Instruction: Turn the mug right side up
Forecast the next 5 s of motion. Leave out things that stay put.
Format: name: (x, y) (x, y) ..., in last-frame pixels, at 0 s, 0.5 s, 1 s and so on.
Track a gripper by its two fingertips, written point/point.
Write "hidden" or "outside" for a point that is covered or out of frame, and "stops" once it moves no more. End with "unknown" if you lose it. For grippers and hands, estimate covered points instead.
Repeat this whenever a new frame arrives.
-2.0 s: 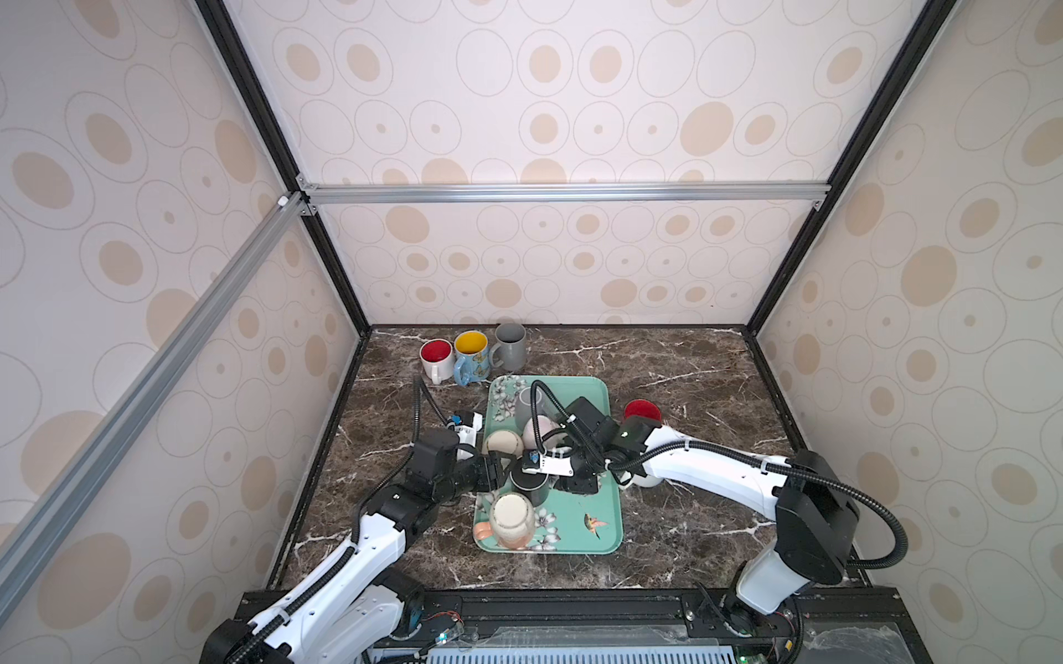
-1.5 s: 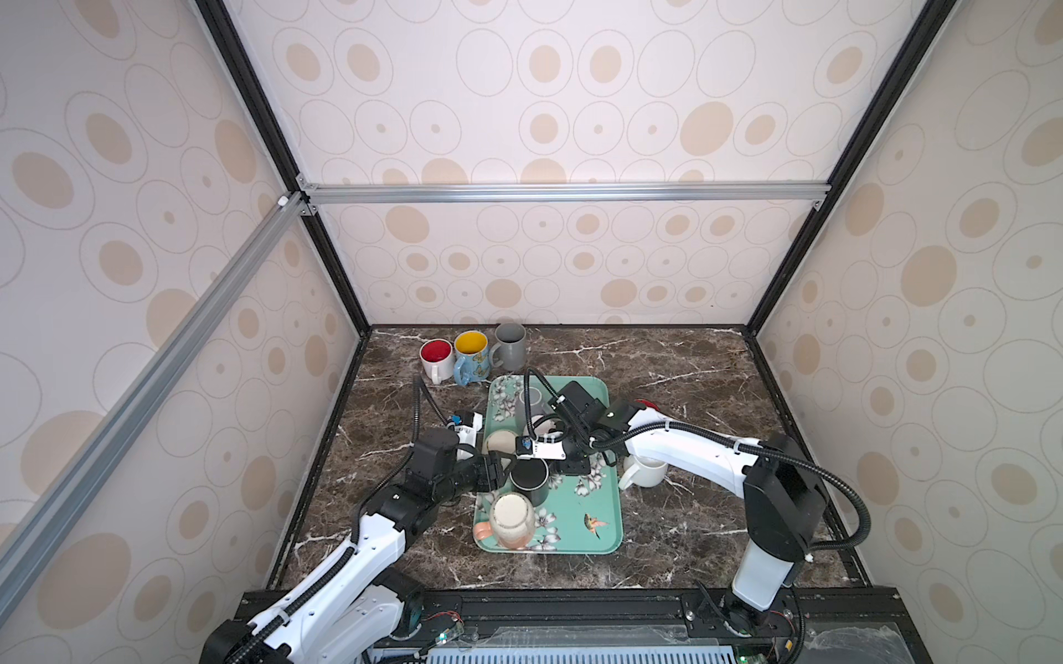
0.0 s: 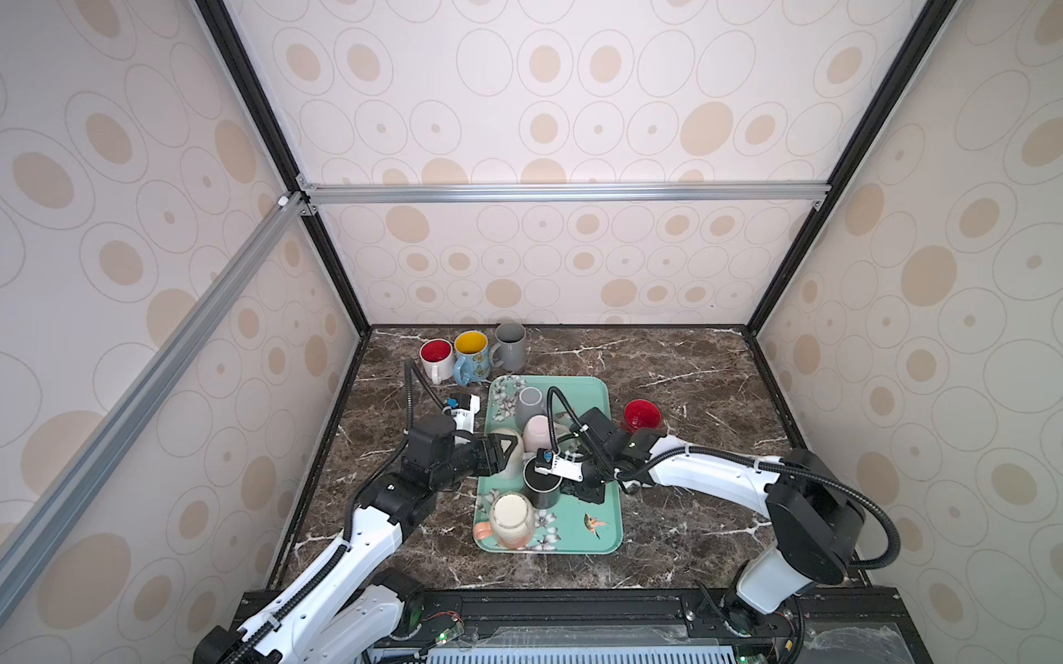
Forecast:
black mug: (541, 481) (556, 447) (566, 411) (561, 384) (545, 370) (532, 363) (525, 362) (526, 365) (523, 371) (495, 382) (468, 393)
robot's left gripper: (497, 443)/(518, 441) (500, 418)/(523, 416) (496, 392)/(523, 394) (509, 385)/(524, 388) (519, 385)/(525, 389) (520, 382)/(520, 388) (516, 380)/(516, 381) (517, 381)/(517, 381) (521, 378)/(521, 378) (492, 379)/(493, 379) (464, 400)/(465, 400)
robot's right gripper: (564, 488)/(565, 482) (578, 463)/(581, 458) (578, 427)/(582, 424) (578, 405)/(582, 403) (556, 394)/(558, 393) (539, 392)/(540, 392) (535, 392)/(535, 392) (534, 394)/(535, 392) (540, 395)/(546, 392) (562, 401)/(575, 396) (567, 412)/(581, 406)

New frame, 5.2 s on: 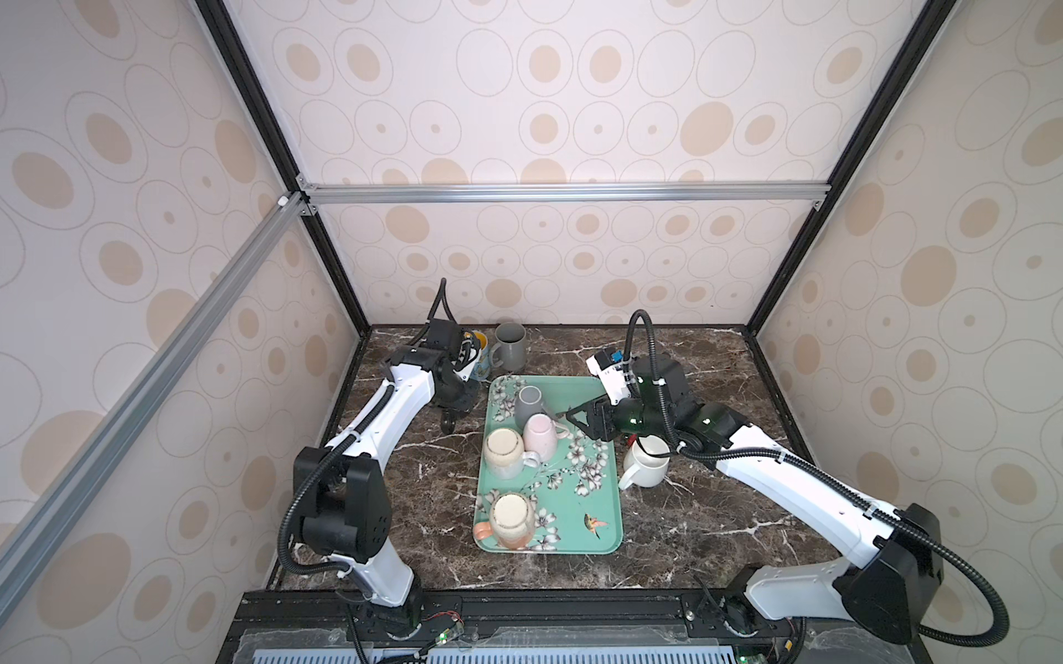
peach and cream mug: (510, 521) (510, 521) (510, 521) (510, 521) (510, 521) (510, 521) (510, 521) (513, 517) (523, 504) (539, 490) (547, 486)
robot's left gripper: (466, 400)/(467, 400) (474, 404)/(475, 405) (482, 401)/(483, 401) (478, 389)/(490, 394) (470, 366)/(489, 373) (456, 399)/(476, 403) (471, 476)/(484, 474) (489, 507)/(498, 505) (500, 509)/(508, 508) (537, 514)/(542, 513) (546, 499)/(552, 498)
robot's right gripper: (567, 415)/(582, 408) (569, 417)/(584, 409) (569, 422)/(583, 414) (572, 433)/(587, 426) (569, 442)/(584, 434) (553, 504)/(566, 488) (526, 557)/(538, 540) (513, 556)/(524, 543) (521, 530)/(531, 520) (554, 501)/(566, 493) (574, 505)/(591, 496)

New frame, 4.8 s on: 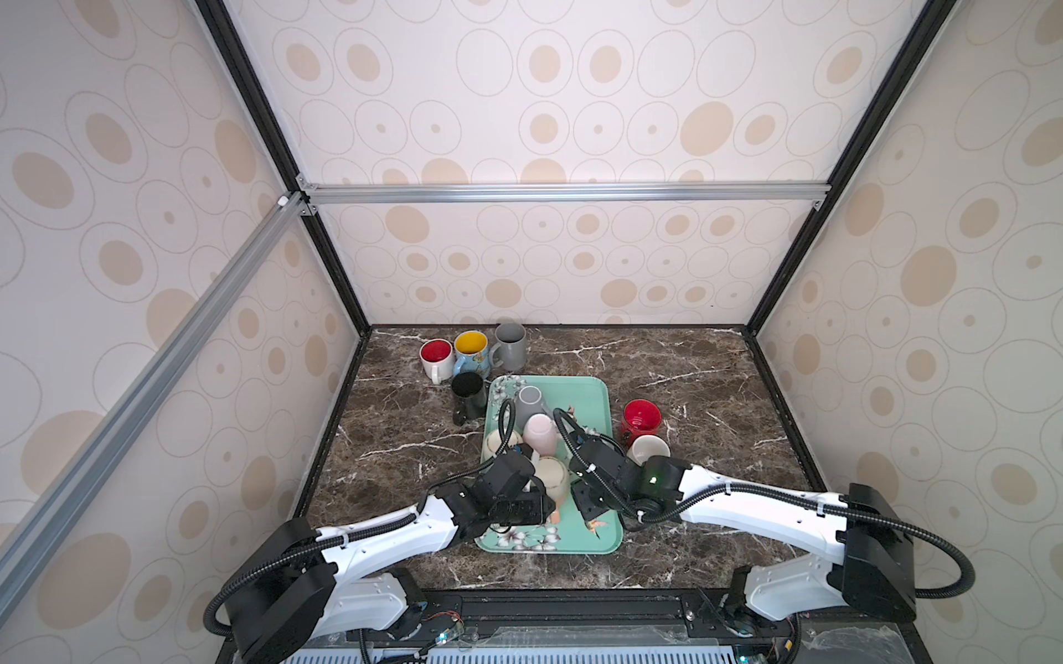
peach and cream mug: (548, 486) (546, 486) (546, 486) (547, 486) (548, 486) (549, 486) (553, 482) (555, 452) (546, 407) (545, 395) (538, 383)
robot's left gripper: (552, 509)/(556, 508) (523, 486)/(530, 484) (502, 487)/(509, 485) (502, 483)/(509, 482) (504, 477)/(511, 476) (505, 475)/(512, 473) (502, 472)/(515, 470) (497, 453)/(521, 452) (493, 400)/(520, 402) (500, 387)/(514, 386) (510, 396)/(516, 395)
robot's right gripper: (573, 493)/(587, 486) (552, 530)/(574, 517) (546, 518)/(570, 507) (552, 506)/(567, 499) (557, 501)/(563, 498) (562, 503)/(568, 499) (567, 504)/(573, 500) (567, 479)/(573, 476) (556, 432)/(561, 430) (553, 420)/(558, 418) (547, 411)/(552, 410)

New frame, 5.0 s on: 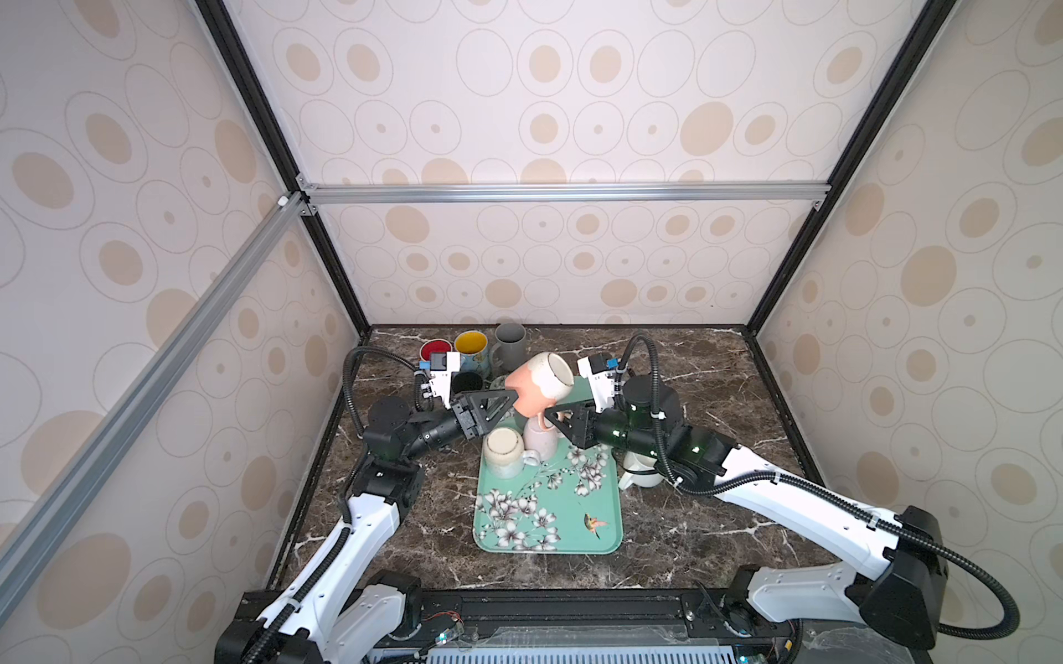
peach and cream mug: (538, 383) (523, 377) (510, 377) (508, 375) (476, 365) (428, 375) (426, 383) (423, 398) stops
robot's left gripper: (510, 396)/(516, 395) (516, 392)/(515, 394) (512, 388)/(512, 389) (516, 385)/(516, 385) (481, 350)/(483, 350) (446, 374)/(448, 375) (438, 383)/(440, 383) (442, 401)/(444, 401) (449, 397)/(451, 397) (443, 391)/(453, 390) (438, 363)/(451, 363)
robot's right gripper: (547, 411)/(552, 410) (532, 404)/(535, 403) (520, 405)/(523, 405) (520, 408)/(529, 406) (548, 407)/(561, 401) (563, 422)/(580, 412) (571, 427)/(589, 415) (570, 428)/(588, 417) (564, 429)/(581, 418) (563, 430)/(580, 419) (559, 436)/(574, 424)

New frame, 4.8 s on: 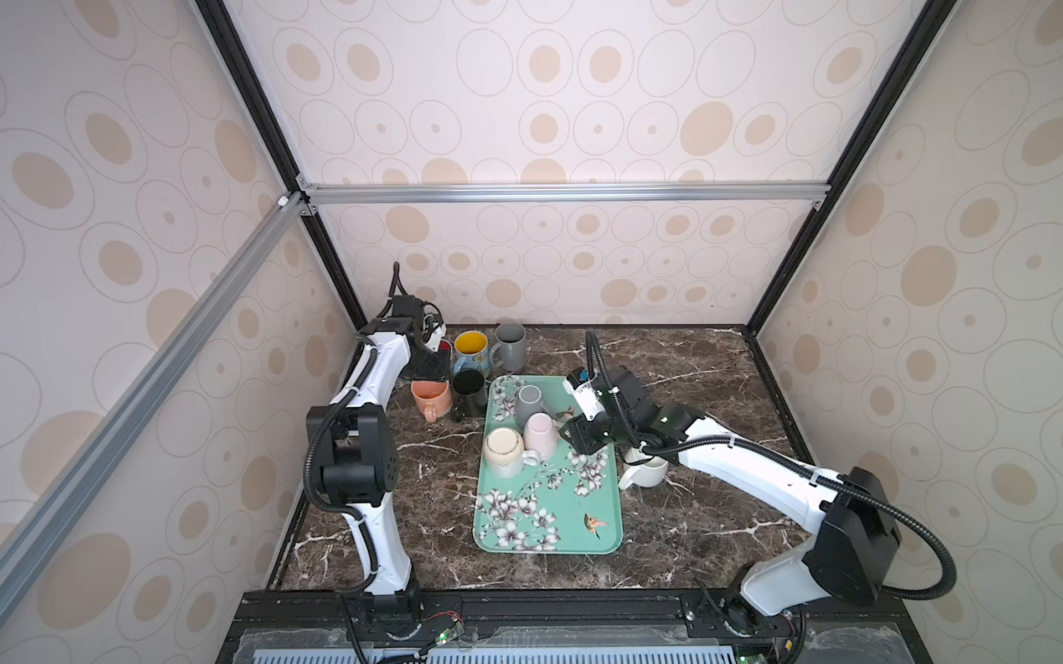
pale pink mug: (540, 437) (540, 437) (540, 437) (541, 441) (543, 454) (543, 471) (542, 471) (542, 471) (541, 471) (543, 470) (551, 465)
robot's left gripper: (438, 376)/(451, 375) (454, 376)/(467, 376) (504, 416)/(514, 416) (514, 433)/(524, 433) (513, 435)/(523, 435) stops
robot's right gripper: (561, 432)/(578, 422) (552, 435)/(564, 421) (562, 414)/(574, 405) (551, 415)/(561, 410) (552, 439)/(562, 434) (558, 457)/(568, 452) (576, 464)/(587, 454) (559, 489)/(567, 475) (555, 487)/(562, 474) (559, 485)/(563, 478) (567, 485)/(570, 480)

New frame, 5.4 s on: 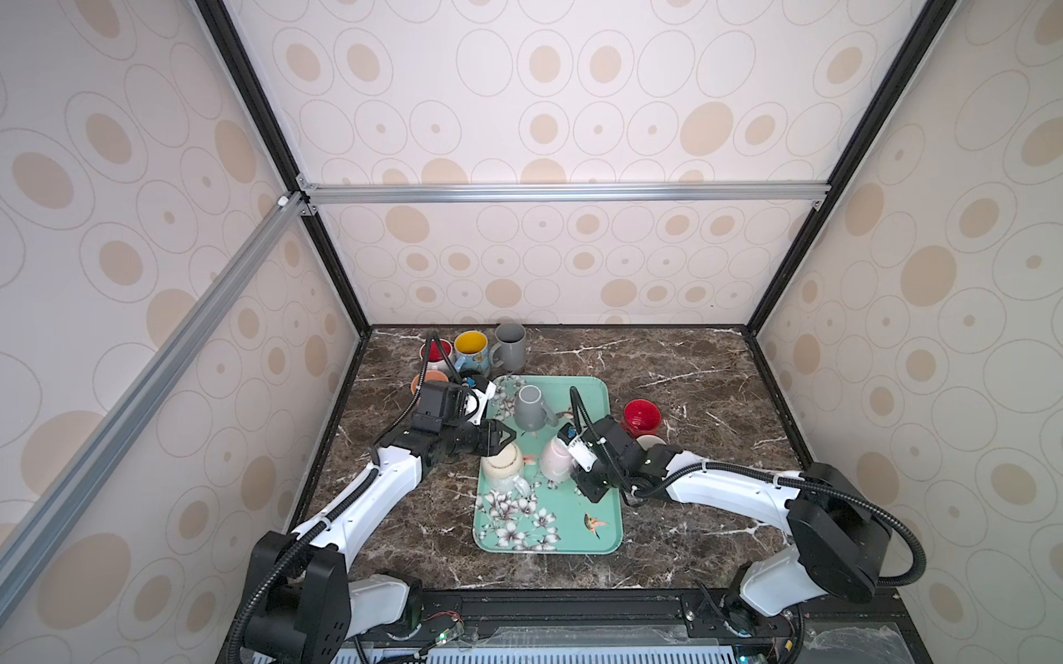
pale pink mug: (560, 460) (566, 420) (583, 377) (566, 367) (556, 364) (566, 361) (584, 350) (601, 349) (614, 358) (617, 374) (620, 383)
robot's left gripper: (507, 436)/(517, 436) (503, 413)/(517, 414) (520, 387)/(534, 391) (540, 382)/(547, 387) (548, 376)/(548, 378) (557, 372)/(557, 372) (585, 344)/(586, 344) (617, 344)/(618, 344) (627, 363)/(628, 363) (627, 390)/(628, 390) (626, 394)/(627, 395)
robot's right gripper: (572, 475)/(576, 471) (575, 440)/(580, 437) (583, 402)/(586, 401) (566, 395)/(568, 394) (558, 392)/(559, 392) (559, 391)/(563, 391) (628, 390)/(643, 391) (667, 406)/(688, 404) (679, 414)/(701, 411) stops

